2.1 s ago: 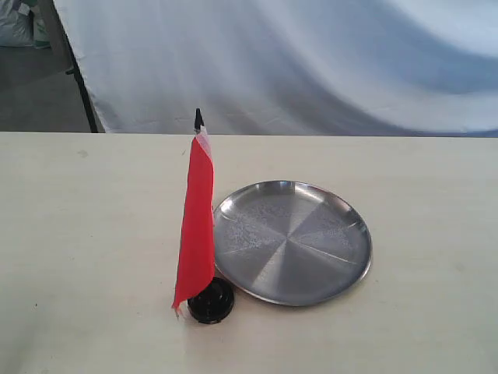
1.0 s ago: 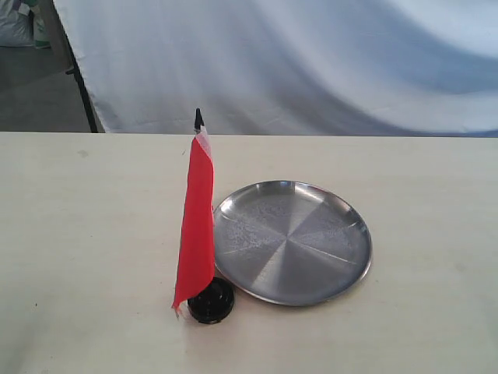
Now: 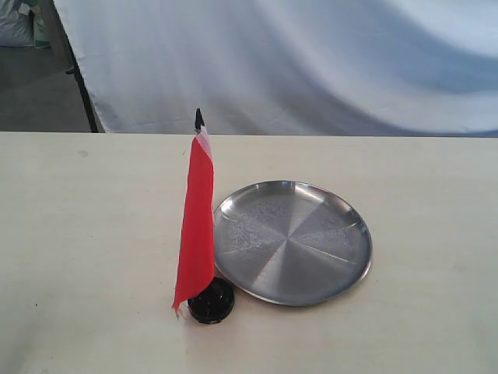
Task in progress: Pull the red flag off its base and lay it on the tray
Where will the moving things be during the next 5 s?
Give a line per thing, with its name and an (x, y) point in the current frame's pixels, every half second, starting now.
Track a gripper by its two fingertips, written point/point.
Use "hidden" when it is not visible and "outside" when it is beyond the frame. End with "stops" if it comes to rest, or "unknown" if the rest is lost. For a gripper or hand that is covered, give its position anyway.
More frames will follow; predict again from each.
red flag on black pole: (197, 221) (197, 221) (197, 221) (197, 221) (197, 215) (197, 210) (197, 205) (220, 177) (243, 150) (265, 169) (257, 238)
robot's right gripper: outside (387, 285)/(387, 285) (278, 334)/(278, 334) (213, 308)/(213, 307) (200, 277)/(224, 252) (189, 265)/(210, 246) (194, 257)/(197, 254) (182, 239)/(185, 237) (243, 198)/(246, 196) (290, 203)/(293, 201) (330, 229)/(332, 226)

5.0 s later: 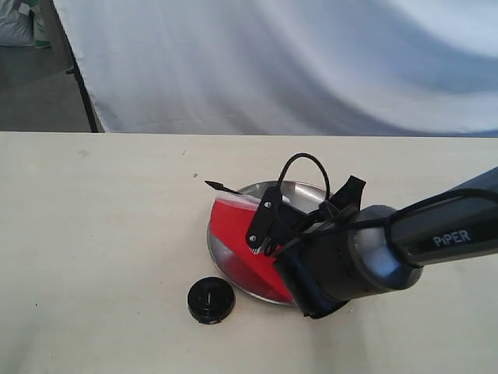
red flag on black pole: (257, 238) (235, 230) (241, 223) (246, 221) (251, 223) stops
robot's right gripper: (330, 229)/(332, 226) (295, 233)/(297, 230) (319, 236)/(321, 233) (296, 257)/(314, 237) (278, 245)/(305, 230) (325, 139)/(350, 132) (445, 139)/(446, 139) outside outside outside (481, 273)/(481, 272)

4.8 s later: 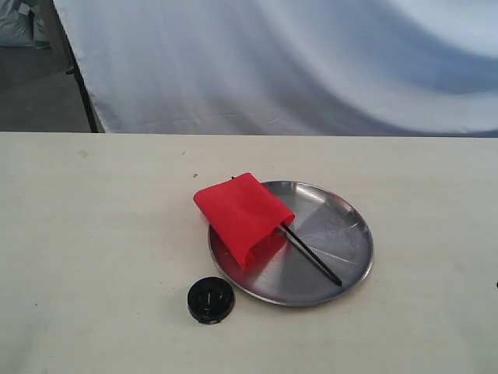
robot's right gripper: outside (455, 286)/(455, 286) (442, 336)/(442, 336) (468, 342)/(469, 342) outside outside outside outside outside stops

